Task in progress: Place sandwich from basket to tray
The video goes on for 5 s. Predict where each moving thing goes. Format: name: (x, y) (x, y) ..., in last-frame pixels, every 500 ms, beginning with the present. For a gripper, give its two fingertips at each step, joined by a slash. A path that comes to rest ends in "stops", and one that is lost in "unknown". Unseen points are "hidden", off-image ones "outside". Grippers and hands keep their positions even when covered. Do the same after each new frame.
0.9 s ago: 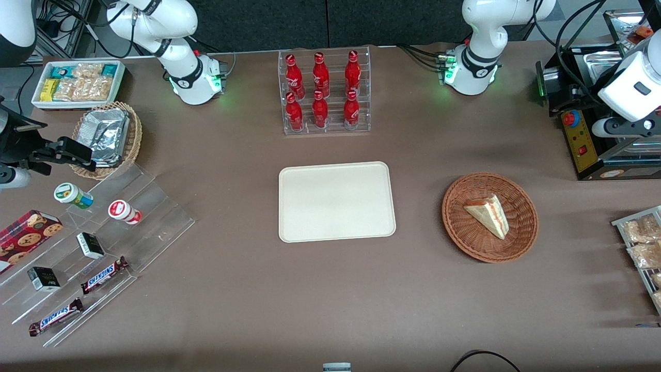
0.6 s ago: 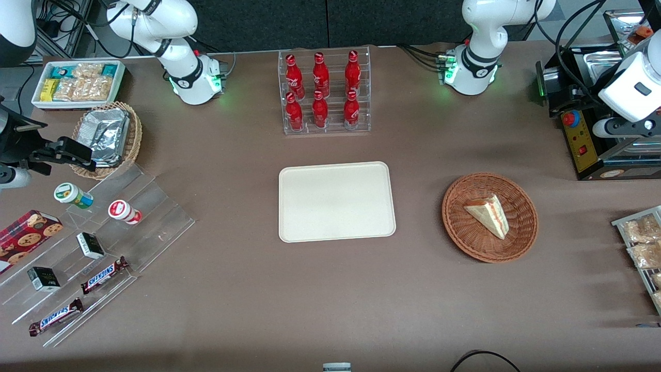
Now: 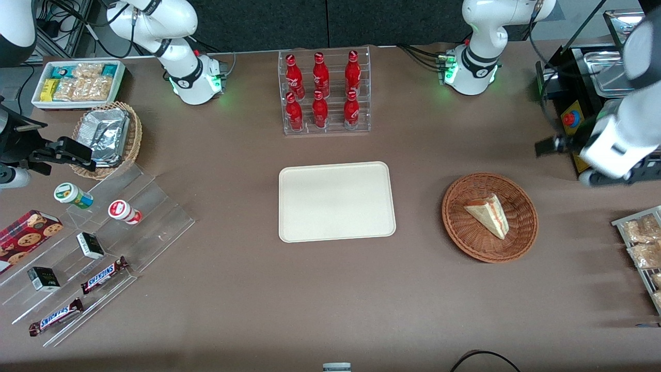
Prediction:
triangular sandwich: (489, 215) (489, 215) (489, 215) (489, 215) (491, 215) (493, 214) (471, 201) (414, 192) (350, 192) (337, 195) (334, 196)
gripper: (538, 155)/(578, 149) (509, 199)/(538, 185) (492, 208)/(514, 191) (486, 213)/(506, 196) (482, 215)/(498, 202) (488, 213)/(492, 209) (484, 190)/(489, 187) (409, 173)/(413, 172) (347, 172)/(351, 172) (331, 179)/(335, 179) (330, 180)/(334, 180)

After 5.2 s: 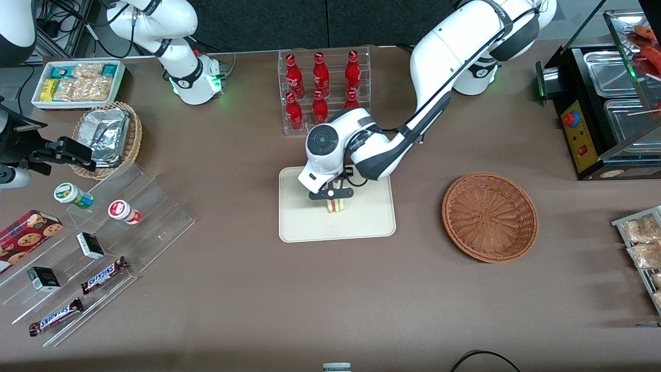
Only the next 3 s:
gripper: (331, 181)/(335, 181) (332, 188)/(344, 187) (323, 188)/(351, 184) (366, 178)/(399, 166) (447, 160)/(484, 144) (523, 141)/(566, 131) (575, 110)/(620, 107)

